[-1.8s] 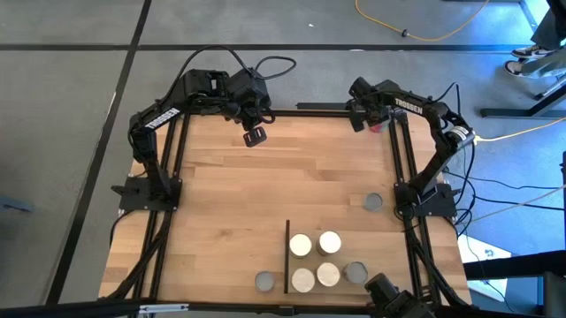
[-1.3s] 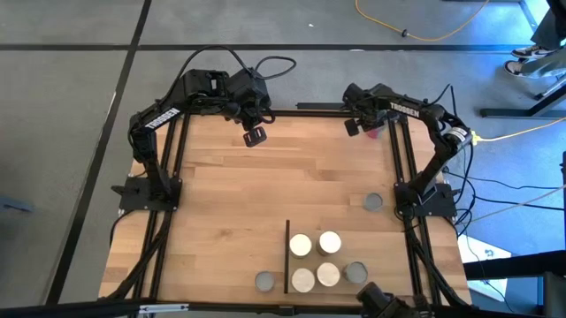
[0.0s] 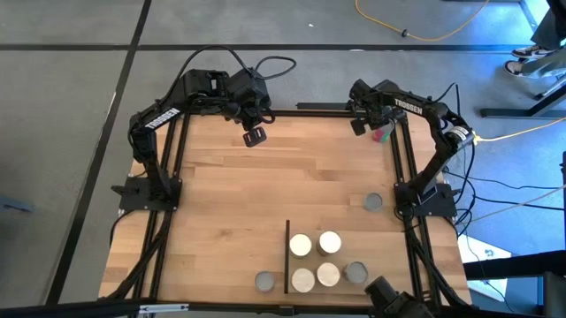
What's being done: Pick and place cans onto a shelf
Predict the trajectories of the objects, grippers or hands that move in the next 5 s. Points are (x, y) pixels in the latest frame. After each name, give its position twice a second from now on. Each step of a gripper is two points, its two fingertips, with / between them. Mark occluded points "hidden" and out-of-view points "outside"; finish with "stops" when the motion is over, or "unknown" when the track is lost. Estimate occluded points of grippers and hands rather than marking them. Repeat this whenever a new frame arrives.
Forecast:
pink and teal can: (381, 133) (367, 138) (350, 144) (337, 154) hidden (335, 192) hidden (353, 246) hidden hidden hidden
robot's right gripper: (378, 128)/(378, 128) (364, 135)/(364, 135) (349, 139)/(349, 139) (335, 150)/(335, 150) (333, 170)/(333, 170) (340, 190)/(340, 190) (355, 222)/(355, 222) (360, 242)/(360, 242) (359, 250)/(359, 250) (359, 255)/(360, 253) (359, 256)/(359, 253)

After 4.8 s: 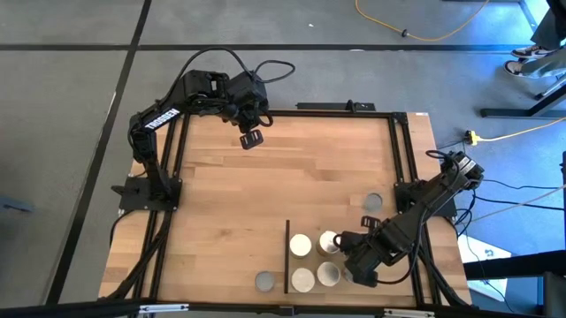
robot's left gripper: (258, 119)/(259, 122) (258, 120)/(259, 123) (264, 164)/(263, 167) (243, 231)/(242, 234) (259, 257)/(259, 261) (255, 276)/(255, 280) (260, 272)/(260, 275) (260, 273)/(261, 276) (261, 272)/(261, 275) (261, 271)/(261, 272) (260, 268)/(260, 268)
robot's right gripper: (359, 255)/(359, 253) (359, 252)/(359, 250) (359, 230)/(360, 228) (356, 204)/(357, 202) (359, 201)/(360, 199) (360, 202)/(361, 200) stops

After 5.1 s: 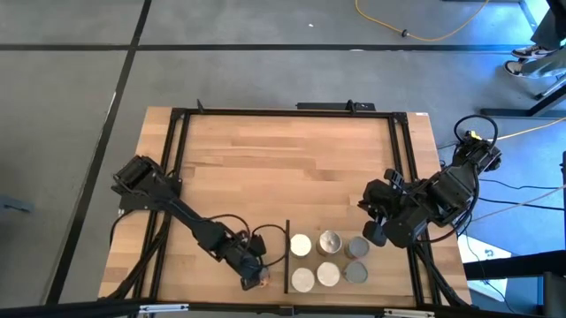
orange can with grey lid: (261, 277) (256, 228) (269, 177) (291, 158) (291, 171) (292, 172) (292, 172) (292, 172) (292, 172) (292, 172) hidden
robot's left gripper: (260, 267)/(260, 267) (247, 225)/(247, 225) (264, 158)/(264, 158) (291, 150)/(291, 150) (290, 166)/(290, 166) (289, 164)/(290, 166) (290, 156)/(290, 158) (272, 138)/(273, 140) (250, 123)/(251, 125) (240, 122)/(241, 124) (239, 123)/(240, 126)
robot's right gripper: (359, 206)/(359, 204) (359, 206)/(359, 204) (353, 193)/(354, 191) (347, 172)/(349, 171) (347, 160)/(348, 159) (347, 159)/(348, 157) (343, 164)/(344, 162) (331, 160)/(331, 157) (313, 161)/(313, 159) (305, 173)/(305, 173) (298, 176)/(296, 172)

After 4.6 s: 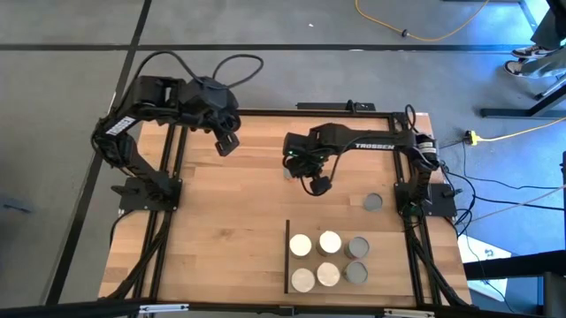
robot's right gripper: (305, 174)/(304, 173) (298, 177)/(296, 173) (299, 183)/(296, 180) (300, 181)/(297, 178) (295, 183)/(292, 180) (295, 180)/(292, 176) (293, 181)/(292, 177) (292, 182)/(291, 178) (290, 180)/(289, 177) (291, 175)/(290, 172) (294, 179)/(293, 175)

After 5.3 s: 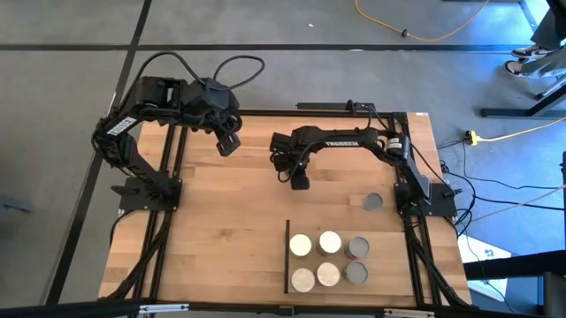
robot's right gripper: (293, 178)/(293, 175) (290, 176)/(290, 173) (295, 175)/(294, 171) (295, 174)/(295, 170) (295, 172)/(295, 168) (296, 171)/(295, 167) (295, 171)/(294, 167) (296, 172)/(295, 169) (294, 170)/(294, 169) (300, 164)/(300, 164) (298, 160)/(298, 160)

